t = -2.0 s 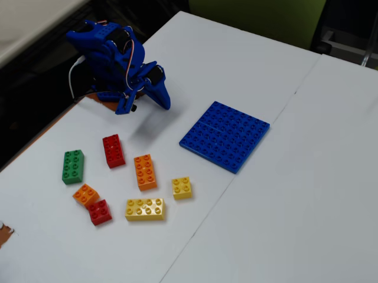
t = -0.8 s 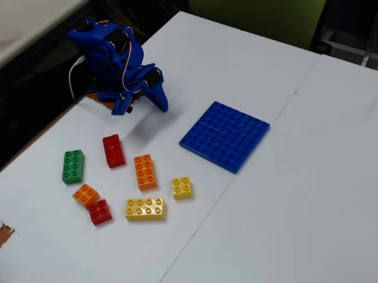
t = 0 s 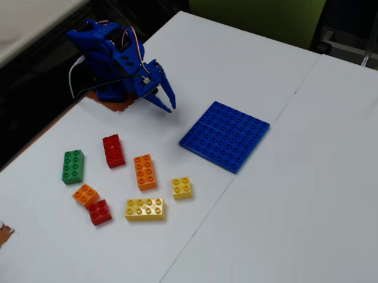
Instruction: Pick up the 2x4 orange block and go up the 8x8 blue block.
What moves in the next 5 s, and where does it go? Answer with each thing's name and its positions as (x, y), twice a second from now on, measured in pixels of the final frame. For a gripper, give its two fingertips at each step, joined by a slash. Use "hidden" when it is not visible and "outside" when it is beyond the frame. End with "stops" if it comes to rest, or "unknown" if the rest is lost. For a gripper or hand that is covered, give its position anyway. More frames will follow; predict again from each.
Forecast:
orange 2x4 block: (145, 172) (145, 172) (145, 172) (145, 172) (145, 172) (144, 172) (143, 173) (141, 171) (138, 139) (171, 95) (217, 60)
gripper: (172, 113)/(174, 111) (159, 99)/(169, 93) (147, 129)/(169, 120) (141, 160)/(162, 155) (128, 165)/(150, 159) (130, 178)/(153, 171) (132, 181)/(152, 176) (134, 182)/(149, 178) (133, 149)/(149, 144) (165, 103)/(180, 96) (214, 70)/(226, 59)

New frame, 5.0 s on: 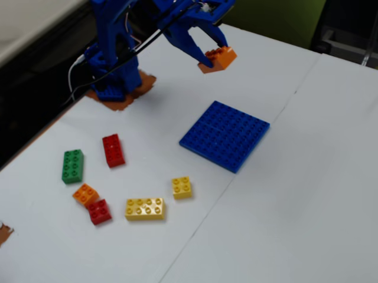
orange 2x4 block: (217, 60) (227, 94) (229, 109) (226, 112) (222, 115) (221, 118) stops
gripper: (214, 70)/(226, 59) (229, 106)/(241, 97) (216, 120)/(228, 111) (213, 123)/(224, 115) (217, 125)/(229, 116) (218, 128)/(229, 119) stops

